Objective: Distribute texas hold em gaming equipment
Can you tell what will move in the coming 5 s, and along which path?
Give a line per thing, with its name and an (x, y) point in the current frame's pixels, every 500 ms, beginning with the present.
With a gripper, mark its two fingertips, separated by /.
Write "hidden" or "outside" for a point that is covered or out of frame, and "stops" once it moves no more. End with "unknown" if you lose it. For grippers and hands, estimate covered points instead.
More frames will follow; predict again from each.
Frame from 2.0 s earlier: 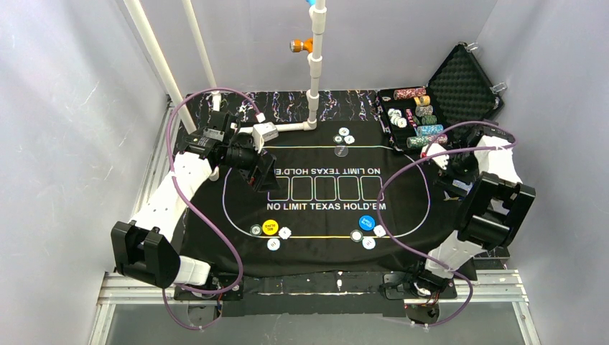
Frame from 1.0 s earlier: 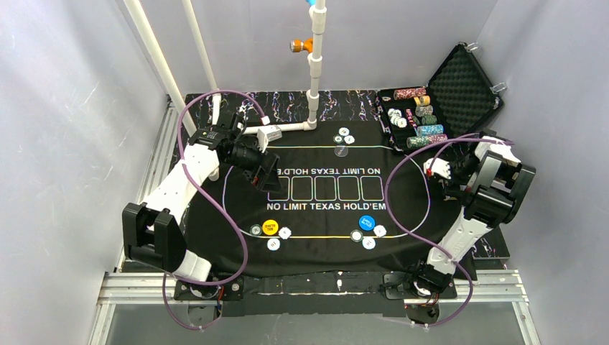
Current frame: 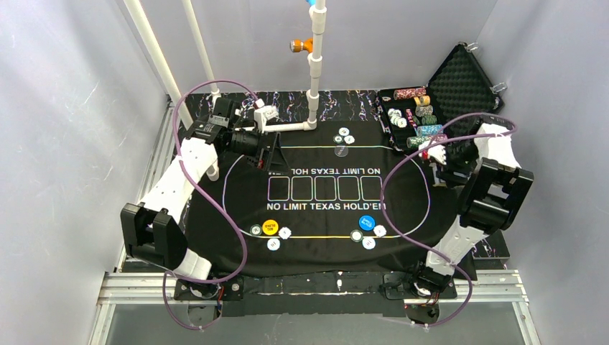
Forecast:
blue playing card box with deck: (442, 175) (386, 169) (348, 179) (331, 183) (334, 179) (335, 171) (333, 163) (333, 160) (332, 161) (340, 165) (347, 168)
left gripper: (285, 171)/(289, 166) (297, 159)/(298, 155) (316, 170)/(318, 161) (329, 180)/(333, 170) (331, 180)/(333, 174) (329, 173)/(330, 170) (327, 168)/(328, 164) (327, 166)/(328, 162) (327, 165)/(328, 161) (323, 162)/(323, 158) (315, 152)/(315, 148)
right gripper: (442, 184)/(445, 176) (387, 178)/(390, 171) (350, 188)/(353, 180) (333, 190)/(336, 183) (345, 169)/(349, 155) (347, 161)/(354, 144) (341, 168)/(343, 162) (337, 167)/(339, 163) (334, 166)/(336, 162) (341, 168)/(342, 164) (347, 171)/(349, 167)

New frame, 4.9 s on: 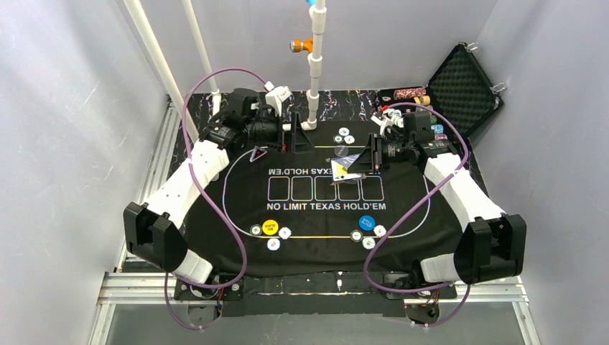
left gripper: (314, 151)/(314, 147) (322, 162)/(322, 158) (331, 162)/(331, 158) (336, 164)/(337, 159) (335, 166)/(337, 161) (335, 167)/(337, 164) stops

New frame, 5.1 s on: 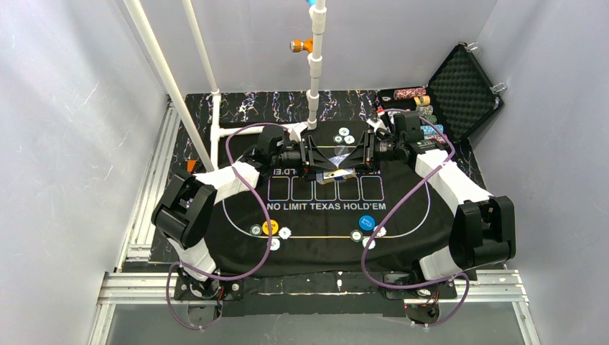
blue playing card box with deck: (337, 169) (336, 169) (335, 170) (334, 171) (333, 175) (332, 178) (336, 182) (345, 186) (343, 191) stops
left gripper: (334, 171)/(336, 167) (332, 172)/(334, 168) (331, 174)/(333, 170) (329, 176)/(331, 172) (332, 178)/(334, 173) (334, 180)/(337, 174) (336, 184)/(340, 178) (338, 192)/(344, 185) (340, 194)/(344, 188) stops
right gripper: (339, 169)/(341, 164) (345, 171)/(347, 166) (351, 173)/(353, 167) (355, 176)/(358, 169) (347, 181)/(350, 174) (338, 187)/(341, 179) (339, 192)/(341, 183) (348, 196)/(351, 187) (346, 200)/(349, 191) stops

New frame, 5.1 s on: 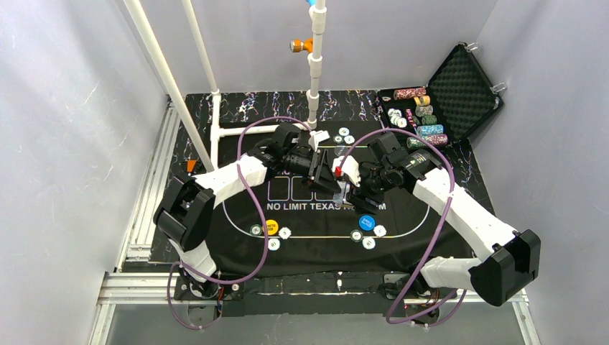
blue-backed playing card: (339, 193) (338, 193) (337, 191) (337, 190) (337, 190) (336, 191) (334, 192) (332, 190) (325, 182) (312, 167) (319, 194)
left gripper: (337, 194)/(342, 191) (337, 198)/(341, 194) (333, 195)/(337, 191) (329, 191)/(333, 188) (327, 188)/(330, 184) (333, 191)/(337, 188) (333, 195)/(336, 192) (327, 190)/(329, 187) (317, 181)/(319, 178) (301, 167)/(303, 164) (310, 192)/(312, 189)

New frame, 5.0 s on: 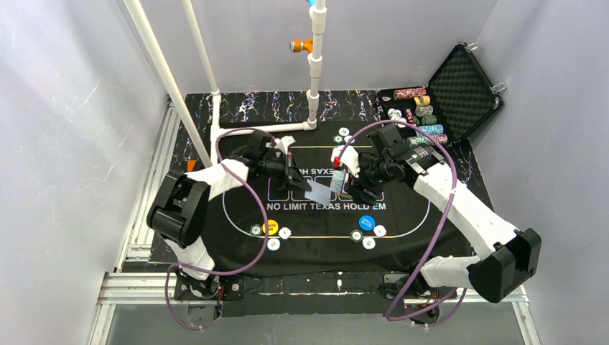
blue playing card box with deck: (340, 183) (339, 183) (339, 183) (339, 183) (341, 189) (343, 198) (335, 199) stops
blue-backed playing card: (319, 193) (332, 222) (345, 227) (352, 228) stops
blue-backed playing card: (337, 182) (336, 182) (336, 182) (335, 182) (337, 188) (340, 197) (331, 198) (325, 195) (319, 194) (312, 193) (282, 196)
dark poker chip: (356, 235) (356, 235) (364, 236) (368, 236) stops
left gripper: (309, 191)/(311, 188) (322, 220)/(325, 217) (334, 226)/(337, 223) (340, 226)/(347, 223) (327, 211)/(335, 206) (308, 188)/(312, 183) (321, 194)/(326, 189) (323, 201)/(327, 197) (318, 193)/(321, 190) (306, 193)/(309, 190) (275, 196)/(278, 193)
right gripper: (344, 192)/(346, 183) (343, 192)/(345, 183) (343, 192)/(345, 183) (343, 192)/(345, 183) (344, 198)/(347, 189) (347, 207)/(350, 198) (340, 207)/(343, 199) stops

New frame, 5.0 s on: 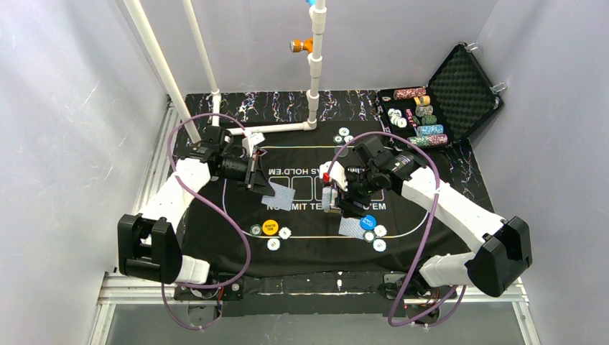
blue-backed playing card: (279, 196) (244, 211) (237, 217) (245, 221) (248, 227) stops
left gripper: (272, 196)/(275, 193) (239, 209)/(242, 207) (234, 215)/(236, 213) (240, 218)/(243, 216) (243, 222)/(250, 216) (256, 209)/(266, 201) (287, 191)/(293, 187) (301, 194)/(306, 190) (315, 198)/(319, 194) (315, 197)/(318, 194) (308, 196)/(311, 193)

